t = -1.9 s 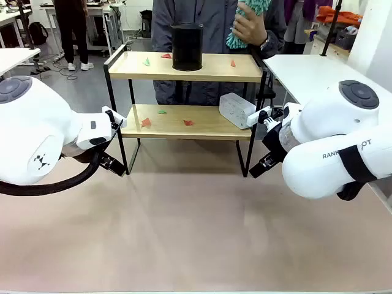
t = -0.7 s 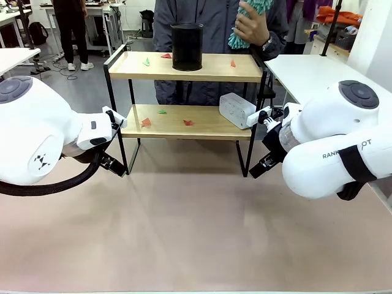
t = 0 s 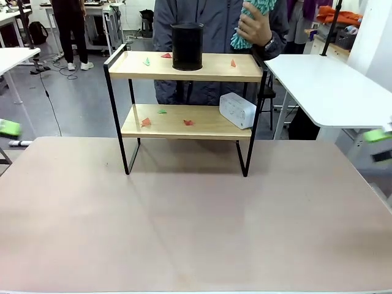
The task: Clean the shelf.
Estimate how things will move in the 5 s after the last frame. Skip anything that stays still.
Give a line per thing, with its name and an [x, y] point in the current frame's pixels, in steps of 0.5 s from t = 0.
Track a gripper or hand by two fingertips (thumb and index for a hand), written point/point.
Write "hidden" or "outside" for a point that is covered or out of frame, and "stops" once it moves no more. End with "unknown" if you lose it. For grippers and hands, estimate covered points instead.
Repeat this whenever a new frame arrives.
teal microfiber duster: [255, 14] [260, 15] [286, 20] [295, 67] [295, 76] stops
human hand with wristwatch: [257, 5]/[244, 4] [262, 8]/[247, 7] [272, 33]/[260, 35] [278, 64]/[266, 72] [279, 69]/[266, 76] stops
robot's left gripper: [44, 139]/[44, 139] outside outside stops
robot's right gripper: [360, 160]/[350, 143] outside outside outside outside [378, 106]/[390, 67] [366, 107]/[375, 68] [322, 102]/[324, 67] [315, 100]/[317, 65] [307, 92]/[308, 75] [307, 91]/[308, 72]

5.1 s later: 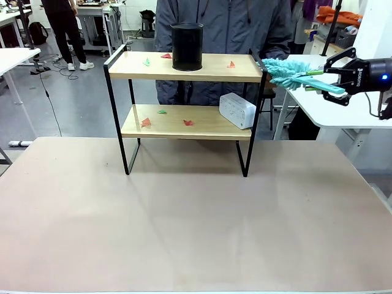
teal microfiber duster: [293, 75] [295, 77] [303, 78] [355, 75] [363, 117] [362, 138] [362, 137] [362, 137] [362, 137] [362, 137] [371, 60]
black mesh pen holder: [187, 47] [187, 47] [187, 47] [187, 47] [187, 47] [187, 47] [187, 47] [187, 47] [190, 41] [206, 13] [204, 5]
human hand with wristwatch: [279, 69]/[266, 77] [275, 73]/[262, 80] [262, 88]/[249, 95] [254, 117]/[255, 130] outside outside outside [221, 25]/[216, 36] [199, 20]/[204, 28] [211, 4]/[207, 11] [207, 1]/[202, 7]
robot's right gripper: [307, 89]/[308, 73] [306, 84]/[307, 80] [308, 84]/[309, 79] outside outside outside outside outside outside outside outside

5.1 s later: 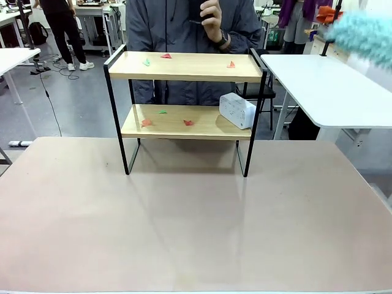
teal microfiber duster: [374, 40] [364, 13] [357, 17] [311, 22] [285, 31] [276, 45] [259, 60] [226, 57] [192, 55] [170, 49] [165, 49]
black mesh pen holder: [202, 4] [202, 2] [211, 1] [224, 1] [226, 1] [227, 1] [228, 1] hidden hidden hidden [225, 1]
green paper scrap: [146, 62] [146, 62] [146, 62] [146, 62] [146, 62] [146, 62] [146, 62] [146, 62] [146, 62] [143, 62] [134, 68]
red paper scrap: [166, 56] [166, 56] [166, 56] [166, 56] [166, 56] [166, 56] [165, 56] [162, 56] [159, 56] [141, 56] [124, 61]
orange paper scrap: [231, 65] [231, 65] [231, 65] [231, 65] [231, 65] [231, 65] [225, 65] [197, 63] [168, 61] [147, 59] [137, 66]
human hand with wristwatch: [205, 1]/[201, 7] [206, 0]/[201, 1] [215, 0]/[210, 4] [227, 0]/[222, 4] stops
robot's right gripper: outside outside outside [330, 48]/[326, 45] [299, 53]/[294, 52] [297, 65]/[292, 65] [282, 82]/[277, 81] [248, 80]/[243, 79] [212, 73]/[207, 73] [196, 66]/[192, 66] [202, 66]/[198, 67]

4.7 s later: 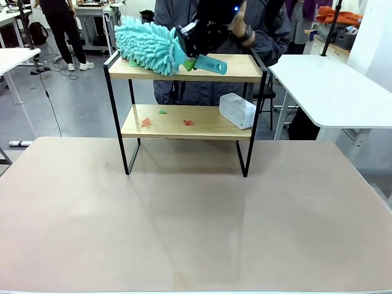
teal microfiber duster: [160, 50] [168, 49] [187, 57] [197, 44] [262, 63] [326, 82] [364, 89] [358, 44] [285, 12] [247, 35] [212, 53]
green paper scrap: [133, 63] [135, 70] [113, 202] [107, 208] stops
orange paper scrap: hidden [137, 66] [133, 173] [132, 184] stops
robot's right gripper: [193, 66]/[189, 67] [208, 64]/[204, 64] [247, 69]/[245, 69] [262, 62]/[260, 61] [340, 60]/[341, 56] outside outside outside [318, 32]/[315, 29] [278, 64]/[275, 61] [238, 72]/[234, 70]

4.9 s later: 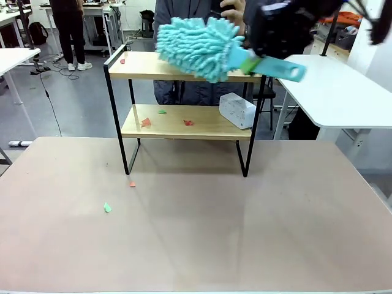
teal microfiber duster: [217, 53] [191, 54] [165, 54] [159, 48] [159, 41] [231, 42] [326, 53] [358, 95] [358, 144] stops
black mesh pen holder: [224, 1] hidden hidden hidden hidden [222, 1] [221, 1] [208, 11] [190, 29] [187, 44] [187, 44]
red paper scrap: [123, 61] [122, 61] [121, 61] [115, 99] [106, 147] [103, 166] stops
human hand with wristwatch: [226, 0]/[221, 4] [225, 0]/[220, 4] [225, 0]/[219, 4] [225, 0]/[219, 5] [224, 0]/[219, 5] [224, 0]/[218, 5] [223, 0]/[217, 5] [211, 3]/[209, 8] [196, 11]/[198, 19] [205, 45]/[208, 54] [220, 88]/[235, 91]
robot's right gripper: [253, 73]/[249, 72] [210, 69]/[205, 68] [190, 69]/[185, 68] [154, 68]/[148, 67] [168, 57]/[163, 55] [257, 46]/[253, 43] outside outside outside outside outside

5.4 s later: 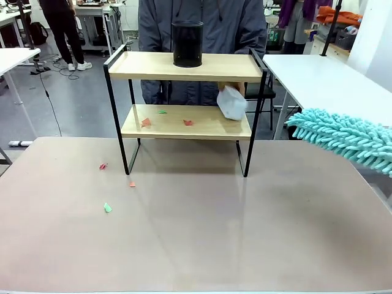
teal microfiber duster: [359, 144] [359, 144] [360, 144] [352, 142] [338, 153] [293, 130] [274, 131] [240, 122] [227, 114] [216, 118] [203, 119]
white box: [232, 103] [200, 31] [194, 5] [195, 6] [201, 2] [212, 1] [222, 1] stops
human hand with wristwatch: [221, 90]/[241, 93] [209, 31]/[201, 40] [183, 12]/[192, 0] [183, 13]/[194, 0] [186, 12]/[197, 0] [201, 10]/[211, 0] [212, 12]/[222, 0] stops
robot's right gripper: outside outside outside outside outside [327, 157]/[325, 153] [313, 161]/[310, 157] [261, 147]/[258, 144] [242, 138]/[238, 136] [228, 144]/[224, 142] [216, 145]/[213, 144]

